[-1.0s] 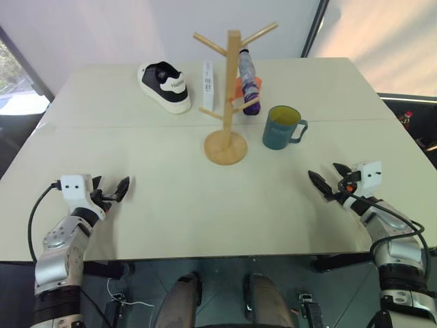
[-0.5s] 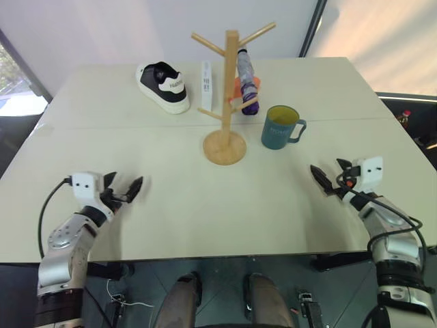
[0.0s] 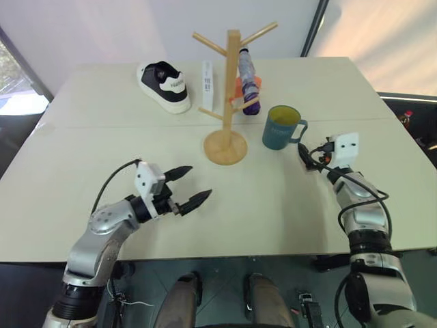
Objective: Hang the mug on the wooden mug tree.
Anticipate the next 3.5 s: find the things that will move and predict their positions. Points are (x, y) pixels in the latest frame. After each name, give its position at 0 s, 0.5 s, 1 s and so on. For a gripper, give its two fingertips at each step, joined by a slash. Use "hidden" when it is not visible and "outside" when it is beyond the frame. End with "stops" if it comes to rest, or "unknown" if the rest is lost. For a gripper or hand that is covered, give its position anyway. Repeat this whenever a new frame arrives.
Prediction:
teal mug with yellow interior: (282, 127) (282, 127) (282, 127) (274, 136) (247, 141) (228, 127) (222, 125) (222, 123)
left gripper: (193, 167)/(212, 190) (199, 164)/(218, 188) (200, 162)/(220, 186) (191, 158)/(211, 181) (160, 144)/(182, 165) (158, 133)/(180, 156) (158, 130)/(181, 154) (160, 129)/(183, 153)
right gripper: (298, 143)/(326, 137) (293, 138)/(317, 134) (293, 137)/(304, 133) (286, 135)/(291, 131) (261, 124)/(263, 119) (239, 109)/(242, 104) (233, 106)/(235, 102) (230, 104)/(234, 100)

